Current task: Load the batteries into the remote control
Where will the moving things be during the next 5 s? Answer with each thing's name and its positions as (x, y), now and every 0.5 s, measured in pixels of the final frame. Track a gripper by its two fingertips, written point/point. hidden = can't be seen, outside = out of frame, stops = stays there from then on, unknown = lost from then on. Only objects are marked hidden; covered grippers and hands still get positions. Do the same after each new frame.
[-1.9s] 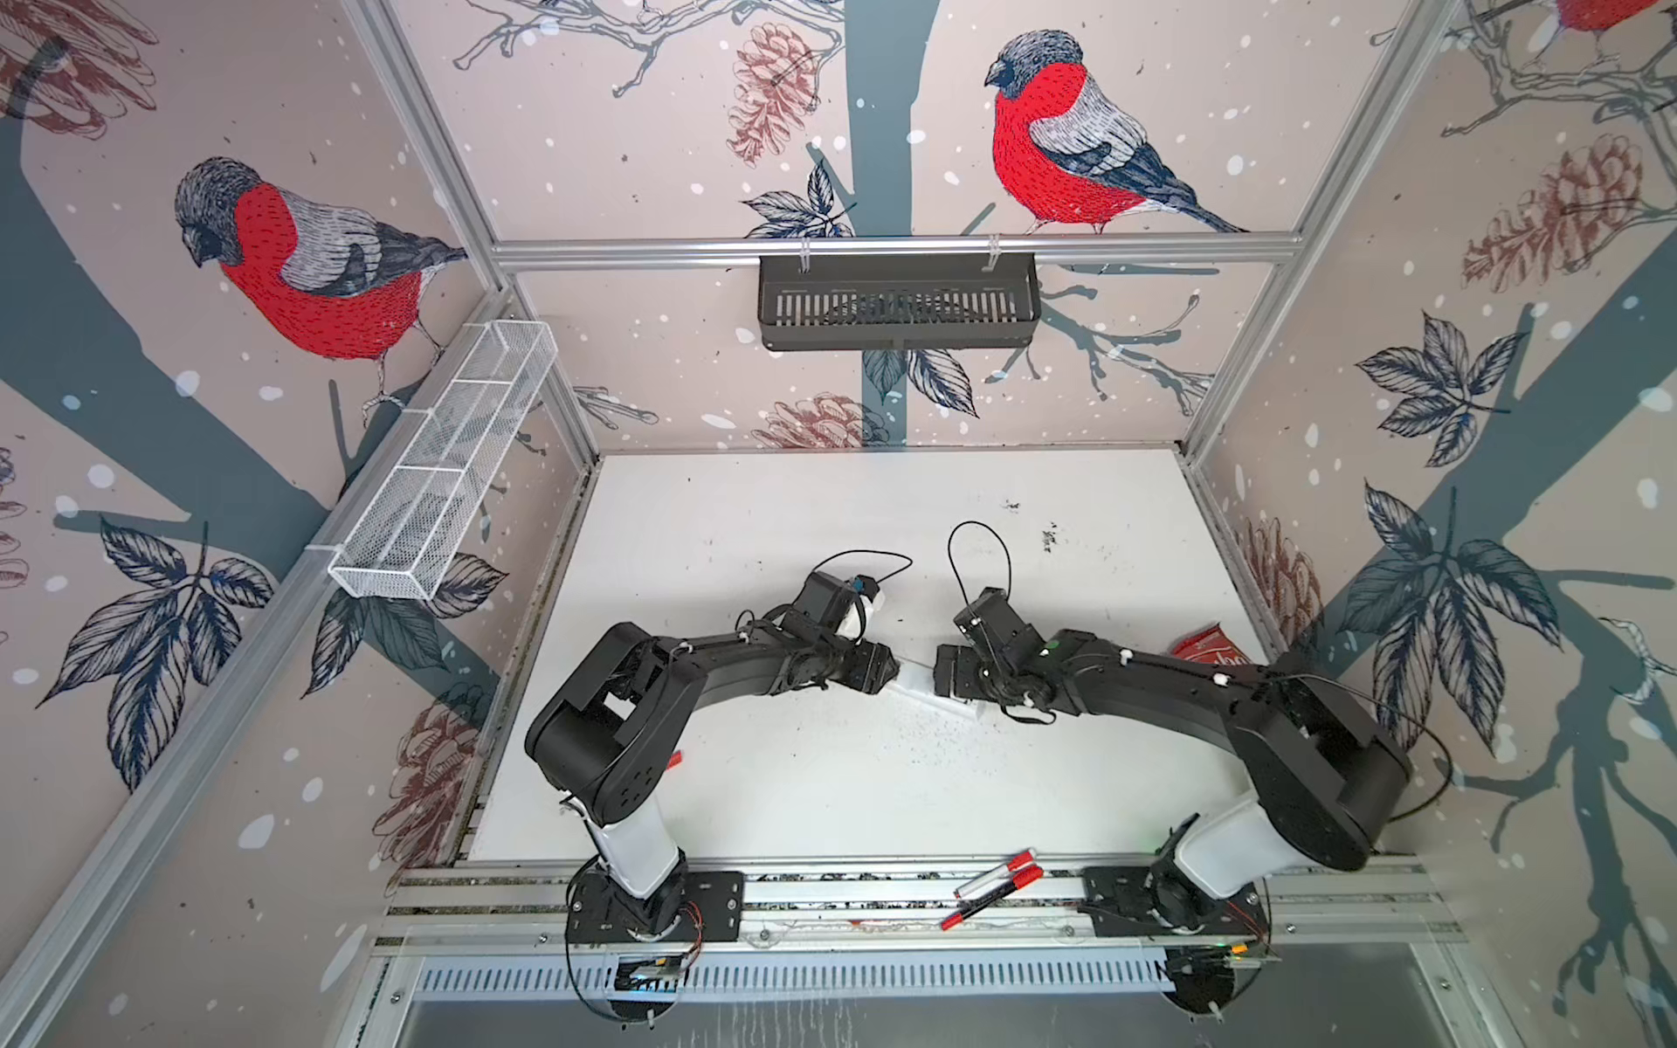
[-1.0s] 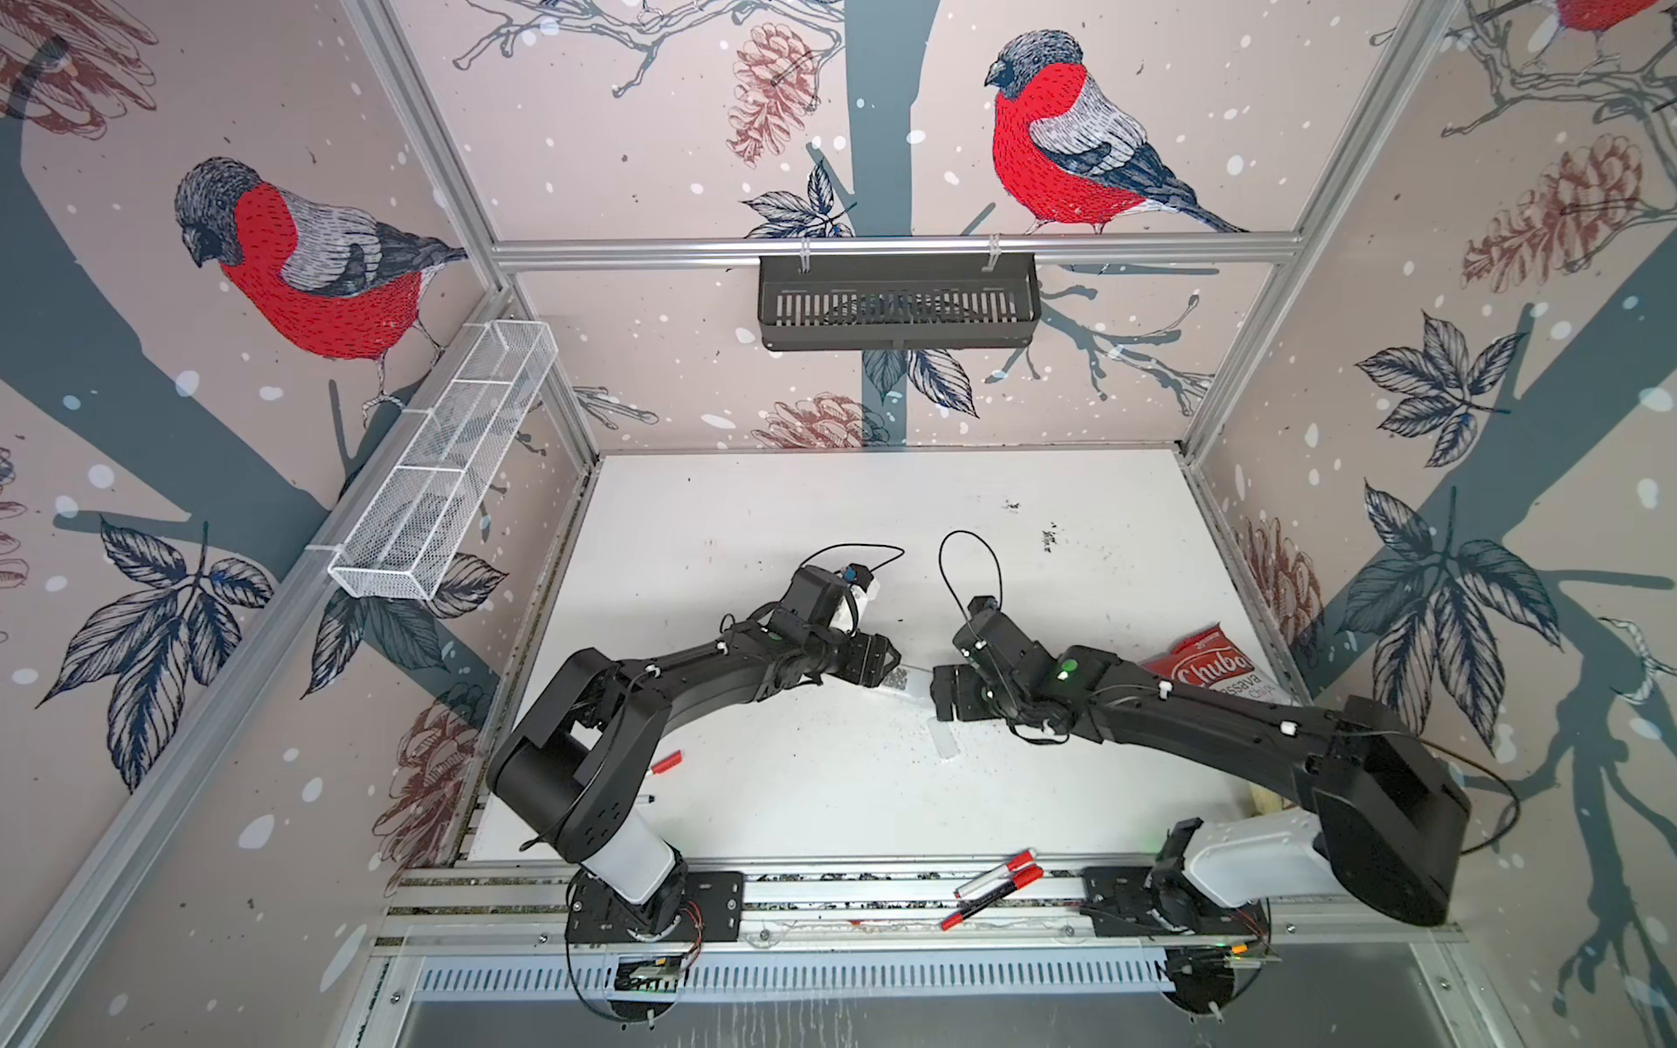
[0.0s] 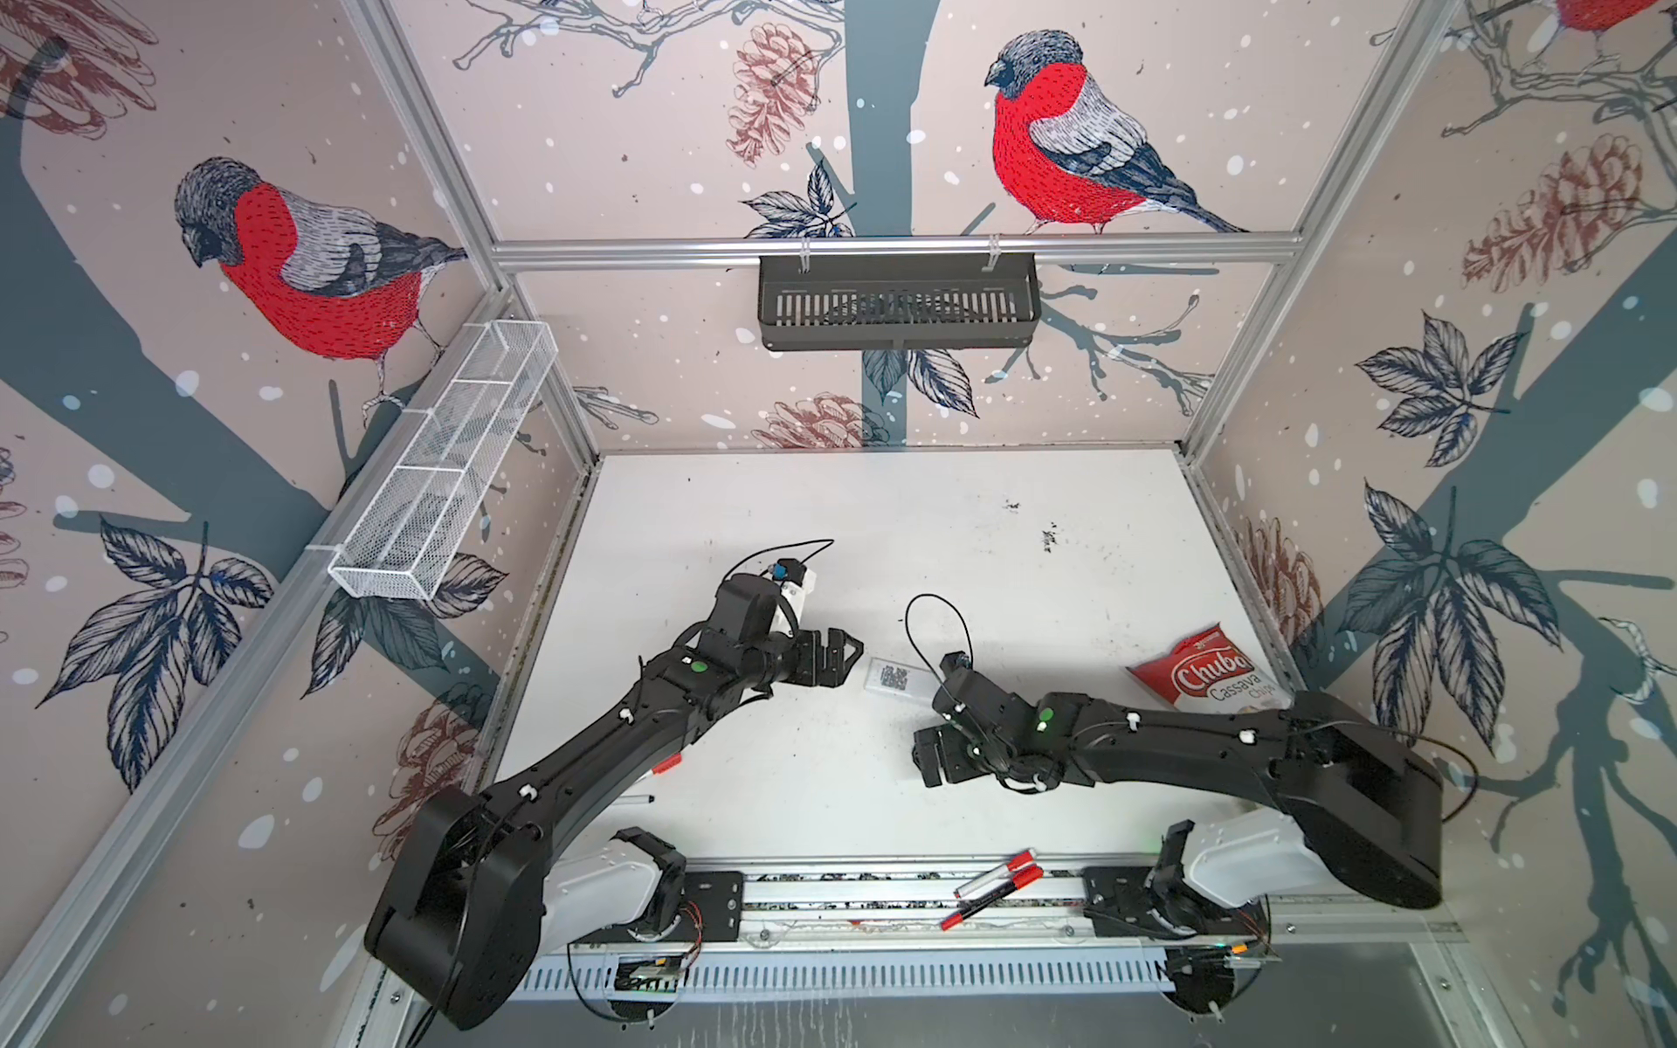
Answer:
left gripper: (865, 645)/(846, 681) (854, 647)/(838, 686) (824, 626)/(811, 668) (799, 622)/(790, 666) (794, 624)/(786, 671) (794, 624)/(786, 673) (792, 624)/(784, 673) (800, 631)/(790, 679) (815, 638)/(801, 681) (854, 671)/(834, 711) (877, 679)/(855, 718)
right gripper: (928, 783)/(914, 744) (880, 812)/(857, 781) (856, 767)/(829, 744) (876, 796)/(848, 775) (894, 833)/(865, 812) (904, 828)/(870, 799) (900, 824)/(864, 797) (916, 795)/(880, 767) (960, 741)/(921, 708) (989, 689)/(955, 658) (989, 693)/(959, 661)

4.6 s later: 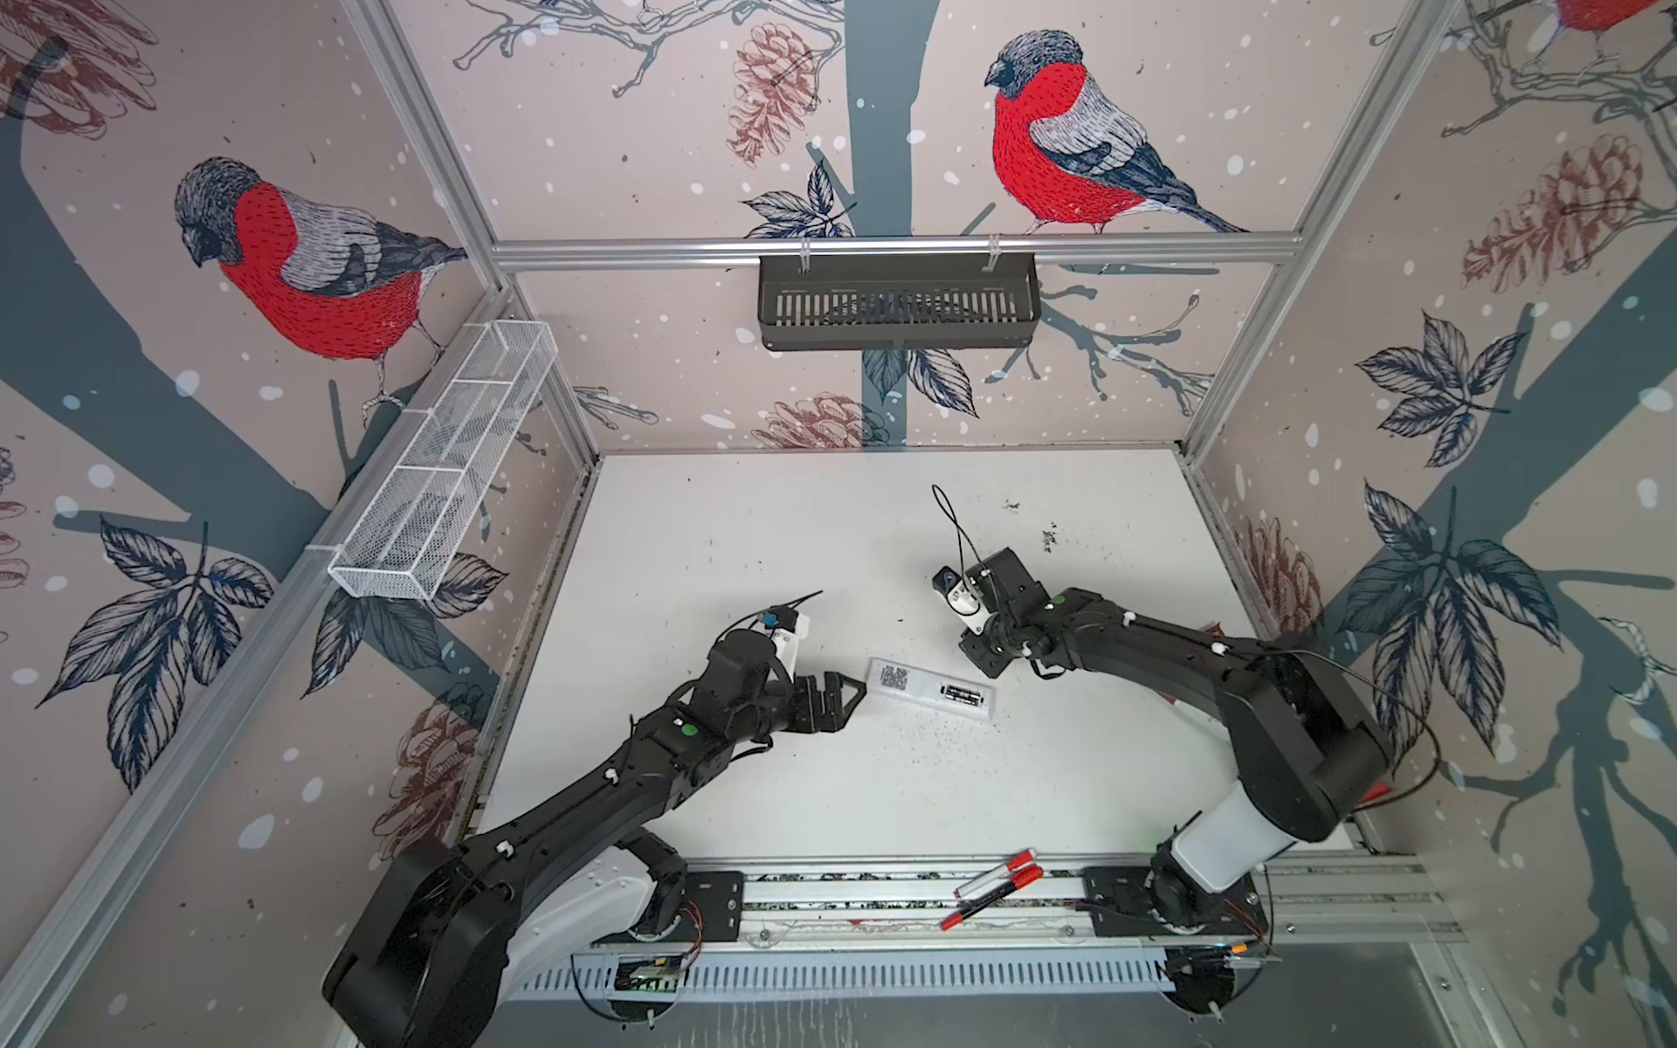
left gripper: (867, 684)/(846, 723) (881, 678)/(859, 716) (894, 672)/(871, 708) (894, 662)/(868, 698) stops
right gripper: (993, 676)/(962, 647) (988, 699)/(958, 666) (983, 723)/(954, 684) (964, 730)/(938, 689) (966, 738)/(938, 694) (964, 736)/(938, 692) (965, 738)/(939, 695) (966, 740)/(940, 698) (966, 739)/(940, 697) stops

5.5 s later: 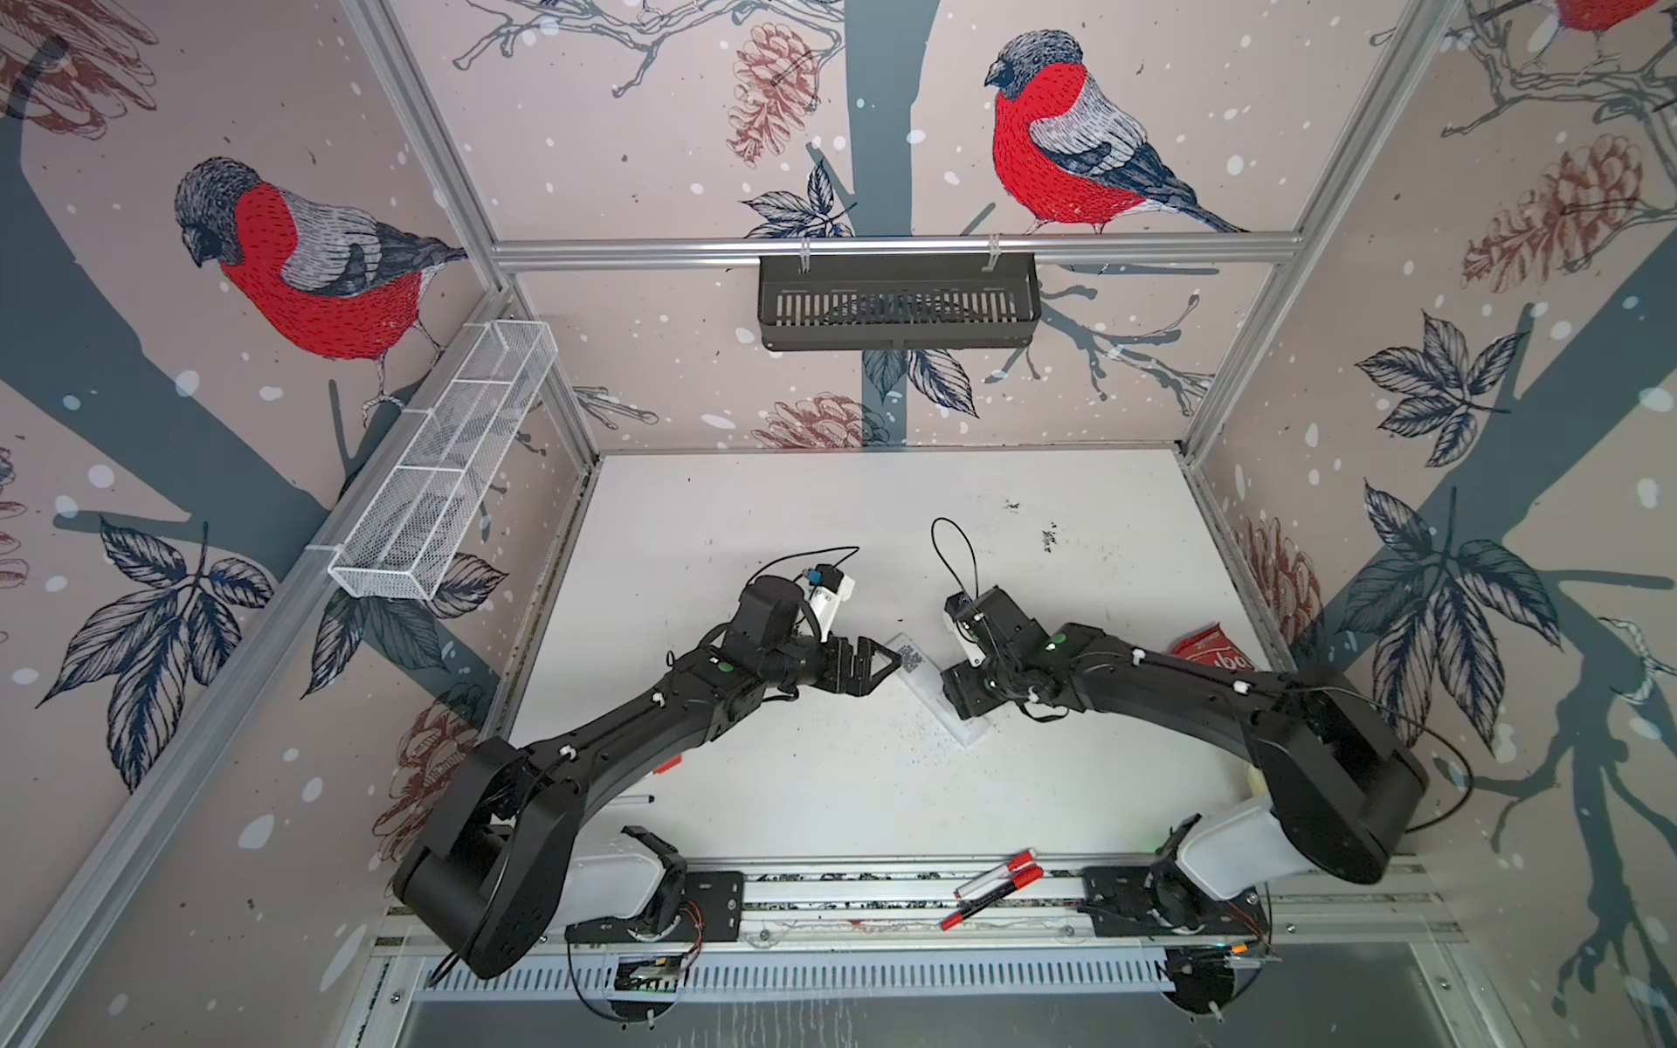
white remote control: (933, 686) (933, 686) (938, 686) (935, 686) (933, 686) (904, 639) (892, 642) (880, 645) (863, 632) (838, 660) (840, 658)
white battery cover: (959, 718) (959, 718) (964, 720) hidden hidden (920, 668) hidden hidden hidden hidden hidden
left gripper: (901, 658)/(873, 689) (901, 658)/(873, 692) (896, 655)/(867, 689) (891, 650)/(862, 686) (891, 658)/(859, 694) (849, 631)/(886, 658) (866, 631)/(891, 652) (883, 631)/(896, 647) (876, 625)/(870, 631) (857, 655)/(821, 652) (832, 646)/(779, 645)
right gripper: (962, 718)/(943, 679) (962, 718)/(943, 679) (951, 718)/(933, 679) (943, 749)/(920, 710) (949, 744)/(925, 705) (907, 676)/(922, 660) (896, 679)/(912, 656) (886, 681)/(901, 652) (932, 678)/(934, 643) (996, 706)/(970, 662) (1031, 668)/(1044, 631)

